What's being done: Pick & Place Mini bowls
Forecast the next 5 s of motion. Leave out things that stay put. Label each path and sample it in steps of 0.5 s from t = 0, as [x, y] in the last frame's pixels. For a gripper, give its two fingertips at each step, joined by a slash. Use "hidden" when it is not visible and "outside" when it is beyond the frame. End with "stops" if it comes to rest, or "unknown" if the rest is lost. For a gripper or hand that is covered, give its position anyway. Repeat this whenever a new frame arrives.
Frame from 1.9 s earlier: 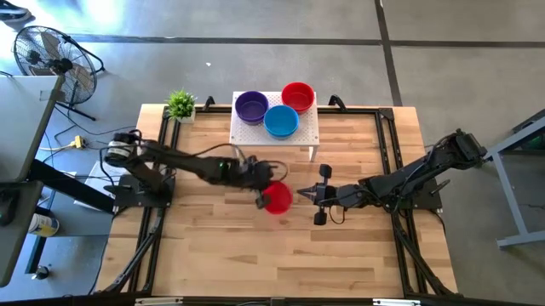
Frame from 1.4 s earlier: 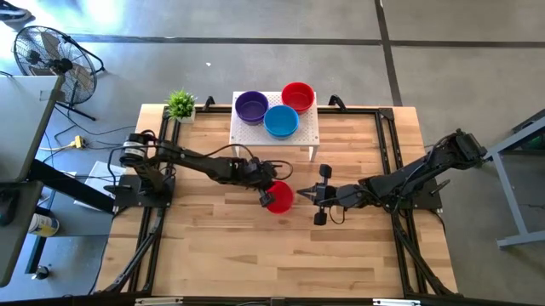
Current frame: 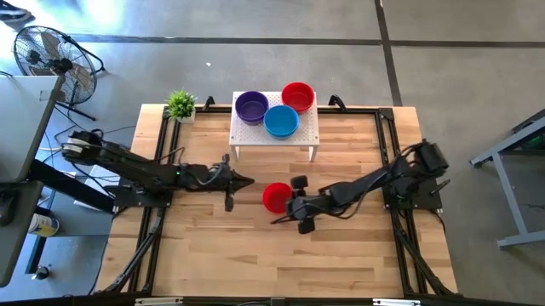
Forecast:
red mini bowl: [278, 198] [283, 200] [287, 201] [287, 200] [290, 190] [300, 166] [301, 137] [300, 106] [299, 89] [299, 91] [298, 94]
robot's left gripper: [256, 182]/[256, 182] [242, 174]/[242, 174] [242, 174]/[242, 174] [240, 172]/[240, 172] [240, 172]/[240, 172] [236, 173]/[236, 173] [238, 169]/[238, 169] stops
robot's right gripper: [288, 208]/[287, 201] [283, 208]/[283, 205] [287, 210]/[285, 203] [294, 223]/[291, 216] [291, 218]/[291, 217] [299, 199]/[299, 199] [302, 117]/[302, 117] [298, 103]/[298, 103] stops

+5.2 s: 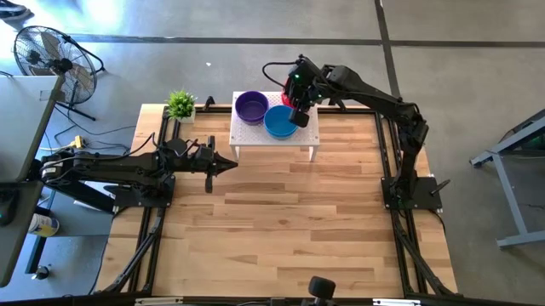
robot's left gripper: [238, 165]/[238, 165] [238, 165]/[238, 165] [238, 166]/[238, 166] [237, 165]/[237, 165] [229, 160]/[229, 160] [220, 154]/[220, 154] [219, 155]/[219, 155] [215, 158]/[215, 158] [216, 160]/[216, 160] [219, 166]/[220, 166] [220, 166]/[220, 166]
robot's right gripper: [294, 104]/[295, 102] [294, 106]/[295, 105] [292, 107]/[293, 104] [283, 112]/[283, 112] [303, 146]/[303, 146] [334, 157]/[334, 157] [342, 158]/[342, 158] [344, 157]/[344, 157] [346, 149]/[346, 149] [343, 153]/[343, 153] [343, 153]/[343, 153]

